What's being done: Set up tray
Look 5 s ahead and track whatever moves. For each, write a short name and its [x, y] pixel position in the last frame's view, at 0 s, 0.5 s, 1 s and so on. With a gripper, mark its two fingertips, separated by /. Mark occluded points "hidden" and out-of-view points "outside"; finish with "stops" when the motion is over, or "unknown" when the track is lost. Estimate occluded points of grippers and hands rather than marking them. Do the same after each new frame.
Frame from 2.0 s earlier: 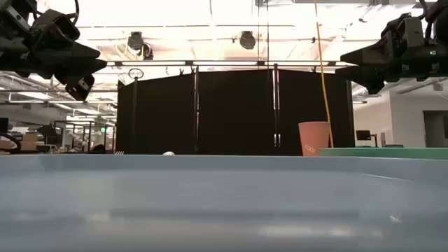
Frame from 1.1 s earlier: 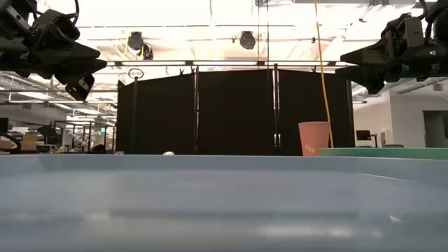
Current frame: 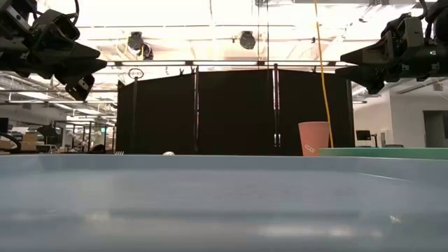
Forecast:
robot's left gripper: [106, 64]/[99, 55] [106, 64]/[99, 55] [106, 64]/[99, 55] [115, 67]/[111, 59] [120, 72]/[118, 67] [121, 74]/[120, 70] [120, 81]/[119, 77] [120, 82]/[119, 77] [119, 87]/[118, 83] stops
robot's right gripper: [341, 78]/[337, 88] [341, 78]/[337, 88] [341, 78]/[337, 88] [341, 77]/[337, 88] [338, 77]/[337, 90] [342, 48]/[350, 59] [321, 56]/[335, 59] [326, 89]/[340, 89] [320, 97]/[333, 96] [322, 115]/[335, 116] [321, 130]/[333, 130]

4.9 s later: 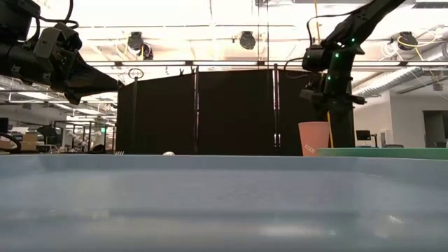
pink cup: [315, 141] [315, 141] [301, 125] [284, 81] [309, 122] [315, 130] stops
robot's right gripper: [321, 129]/[333, 129] [322, 130]/[327, 130] [305, 112]/[305, 112] [288, 62]/[288, 62] [309, 109]/[309, 109] [314, 113]/[315, 114] [316, 95]/[321, 101] [365, 87]/[372, 87] [396, 142]/[405, 139] [389, 154]/[399, 152] [379, 157]/[388, 156]

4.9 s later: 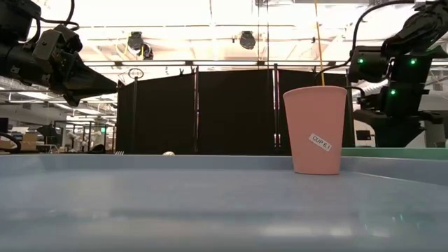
green plate: [386, 155] [386, 155] [386, 155] [386, 155] [389, 149] [377, 145] [319, 128] [271, 93] [293, 20] [298, 0] [288, 11]
robot's right gripper: [381, 158]/[391, 157] [371, 152]/[380, 151] [381, 149]/[390, 147] [395, 154]/[405, 151] [412, 167]/[423, 166] [407, 171]/[410, 171] [347, 148]/[347, 148] [303, 107]/[303, 107] [284, 36]/[284, 36] outside [259, 69]/[259, 69]

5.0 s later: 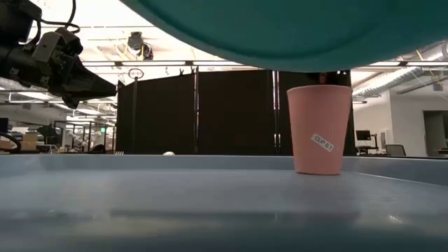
green plate: [288, 11] [280, 15] [282, 4] [285, 3] [291, 18] [316, 78] [332, 128] [318, 125] [312, 142] [305, 143] [305, 143]
robot's right gripper: [259, 69]/[259, 69] [264, 75]/[264, 75] [248, 28]/[248, 28] [319, 33]/[319, 33] [367, 52]/[367, 52] [398, 106]/[398, 106] [387, 128]/[387, 128] [374, 146]/[374, 147] [370, 144]/[375, 149] [424, 57]/[434, 79] outside

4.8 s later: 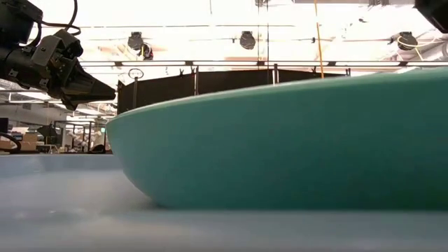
green plate: [305, 143] [305, 143] [305, 143] [305, 143] [305, 143] [305, 143] [305, 143] [305, 143] [305, 143] [301, 143] [292, 140]
robot's right gripper: outside outside outside outside outside [434, 148]/[434, 148] outside outside outside outside outside

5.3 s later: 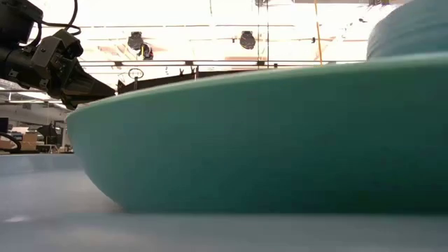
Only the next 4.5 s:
green plate: [287, 139] [287, 139] [287, 139] [326, 139] [346, 148] [348, 153] [349, 157] [350, 161] stops
blue ribbed bowl: [428, 52] [380, 6] [374, 39] [413, 67] [428, 74] [419, 72] [410, 71] [400, 74] [399, 78] [401, 80]
blue-grey tray: [216, 196] [216, 196] [216, 196] [221, 196] [237, 196] stops
robot's right gripper: outside [355, 20]/[355, 20] [373, 119]/[373, 119] [439, 141]/[439, 141] outside [401, 83]/[401, 83] [376, 103]/[376, 103] [415, 125]/[414, 127] [414, 103]/[412, 116] [358, 16]/[356, 28]

